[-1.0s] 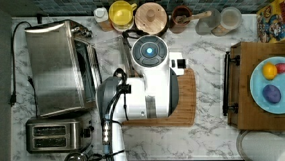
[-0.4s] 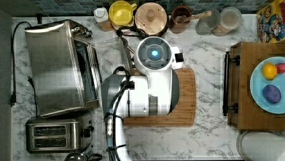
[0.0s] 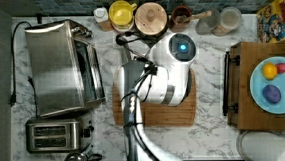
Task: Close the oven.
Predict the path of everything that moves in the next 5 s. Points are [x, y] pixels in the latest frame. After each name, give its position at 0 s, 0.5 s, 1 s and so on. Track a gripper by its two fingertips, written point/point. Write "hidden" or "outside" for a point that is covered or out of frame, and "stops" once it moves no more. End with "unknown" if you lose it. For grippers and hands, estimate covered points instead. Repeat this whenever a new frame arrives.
glass toaster oven door: [115, 69] [115, 69] [115, 69] [115, 69] [115, 69] [115, 69] [114, 69] [114, 69] [113, 69] [108, 69] [100, 70]
gripper: [147, 67]/[144, 66] [149, 66]/[146, 66] [145, 60]/[142, 60] [146, 61]/[143, 61] [142, 66]/[139, 66] [134, 68]/[132, 68] [134, 69]/[131, 69] [133, 70]/[131, 70] [132, 69]/[129, 69] [121, 68]/[117, 68] [111, 64]/[107, 64]

